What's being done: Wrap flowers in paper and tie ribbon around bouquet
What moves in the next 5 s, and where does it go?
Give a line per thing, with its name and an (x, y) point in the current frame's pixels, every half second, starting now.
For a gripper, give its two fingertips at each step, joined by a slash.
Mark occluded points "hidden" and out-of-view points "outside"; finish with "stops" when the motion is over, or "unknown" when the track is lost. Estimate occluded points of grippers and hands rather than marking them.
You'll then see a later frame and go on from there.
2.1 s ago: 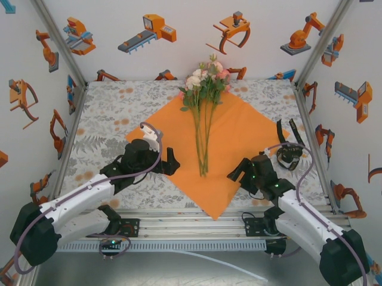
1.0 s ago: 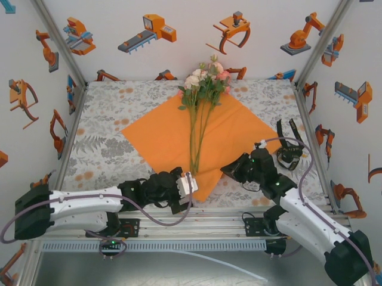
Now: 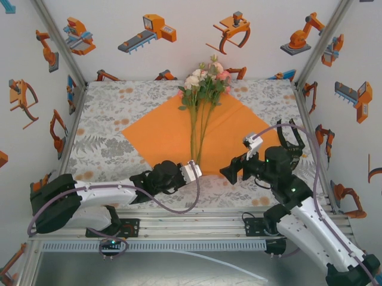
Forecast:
orange wrapping paper: (202, 135) (203, 135) (203, 135) (204, 135) (204, 140) (206, 143) (206, 144) (206, 141) (206, 139) stops
robot's left gripper: (195, 171)/(195, 171) (196, 168)/(196, 168) (184, 163)/(191, 175) (181, 171)/(181, 171) (183, 178)/(183, 178) (179, 172)/(186, 181) (183, 166)/(190, 173) (188, 166)/(188, 166) (186, 161)/(186, 161) (182, 160)/(182, 160) (174, 154)/(181, 158)
robot's right gripper: (222, 161)/(235, 152) (210, 167)/(215, 159) (215, 161)/(215, 161) (220, 158)/(220, 158) (225, 162)/(225, 162) (223, 158)/(232, 155) (232, 161)/(241, 161) (240, 156)/(240, 156) (242, 155)/(243, 155) (238, 158)/(245, 159) (239, 152)/(251, 153)

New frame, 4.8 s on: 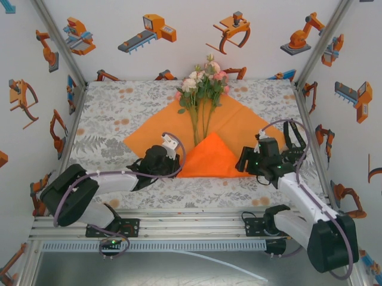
robot's left gripper: (177, 158)/(183, 160) (175, 158)/(182, 162) (172, 156)/(180, 158) (188, 160)/(196, 165) (176, 150)/(191, 159) (184, 167)/(184, 167) (181, 170)/(181, 170) (178, 163)/(186, 168) (179, 163)/(186, 166) (170, 157)/(180, 160) (187, 173)/(196, 182)
robot's right gripper: (241, 158)/(252, 161) (213, 162)/(221, 160) (210, 165)/(219, 164) (213, 162)/(225, 160) (232, 148)/(248, 151) (227, 159)/(227, 159) (230, 160)/(230, 160) (232, 161)/(234, 161) (231, 152)/(241, 152) (202, 166)/(211, 165) (209, 161)/(220, 160)

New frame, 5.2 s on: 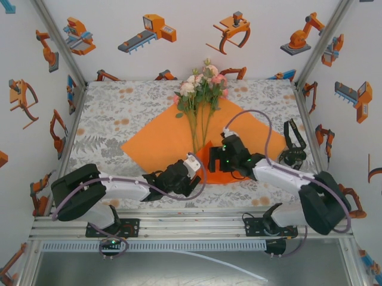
robot's left gripper: (190, 169)/(199, 178) (190, 163)/(200, 169) (185, 160)/(195, 164) (167, 145)/(184, 155) (176, 163)/(180, 166) (175, 172)/(175, 172) (172, 168)/(172, 168) (164, 167)/(171, 169) (163, 165)/(172, 167) (180, 170)/(188, 172) (168, 170)/(176, 169)
robot's right gripper: (212, 158)/(228, 157) (222, 158)/(236, 160) (228, 156)/(229, 156) (230, 157)/(230, 157) (230, 156)/(230, 156) (238, 161)/(238, 161) (233, 160)/(233, 160) (237, 155)/(248, 157) (202, 170)/(210, 169) (203, 169)/(211, 167) (230, 169)/(239, 169)

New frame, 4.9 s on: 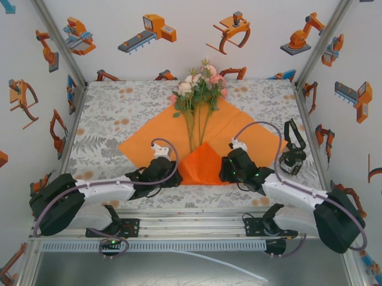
orange wrapping paper: (202, 144) (204, 143) (206, 143) (207, 143) (207, 143) (207, 143) (207, 143) (210, 141) (215, 140) stops
robot's left gripper: (172, 168)/(180, 168) (159, 165)/(168, 164) (122, 151)/(136, 143) (111, 153)/(124, 142) (126, 145)/(136, 136) (144, 153)/(153, 144) (148, 155)/(148, 155) (154, 143)/(154, 143) (168, 134)/(168, 134) (171, 134)/(171, 134) (173, 133)/(173, 133)
robot's right gripper: (222, 167)/(231, 167) (228, 162)/(238, 161) (196, 154)/(206, 151) (194, 155)/(204, 153) (194, 155)/(204, 152) (194, 155)/(204, 152) (194, 155)/(202, 154) (192, 159)/(203, 157) (193, 156)/(204, 153) (191, 169)/(200, 165) (192, 157)/(203, 153)

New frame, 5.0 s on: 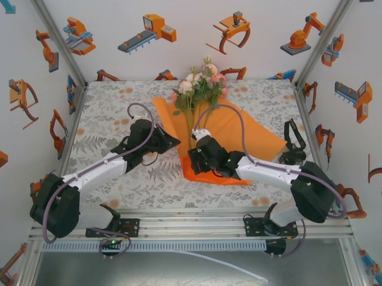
robot's left gripper: (172, 133)/(172, 133) (174, 131)/(174, 131) (177, 129)/(177, 129) (198, 129)/(198, 129) (195, 130)/(202, 126) (168, 120)/(179, 116) (179, 132)/(185, 130) (181, 127)/(190, 125) (158, 116)/(169, 112) (168, 109)/(173, 107) (172, 108)/(176, 106)
robot's right gripper: (192, 158)/(203, 153) (188, 159)/(198, 155) (198, 151)/(209, 149) (198, 160)/(209, 157) (201, 157)/(201, 157) (203, 163)/(208, 163) (210, 159)/(217, 158) (206, 149)/(221, 149) (215, 149)/(221, 151) (219, 153)/(228, 155) (194, 137)/(198, 136)

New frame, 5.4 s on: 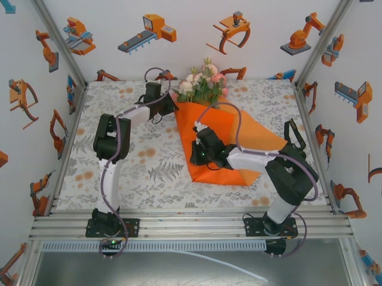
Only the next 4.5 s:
robot's left gripper: (171, 103)/(175, 101) (158, 100)/(164, 97) (191, 129)/(197, 129) (213, 154)/(220, 156) (217, 158)/(223, 159) stops
robot's right gripper: (191, 153)/(193, 152) (198, 142)/(203, 142) (247, 135)/(261, 142) (270, 149)/(284, 162) (266, 149)/(279, 160) (259, 148)/(269, 158) (255, 157)/(265, 169) (259, 165)/(269, 177) (247, 155)/(255, 166) (239, 166)/(247, 177)

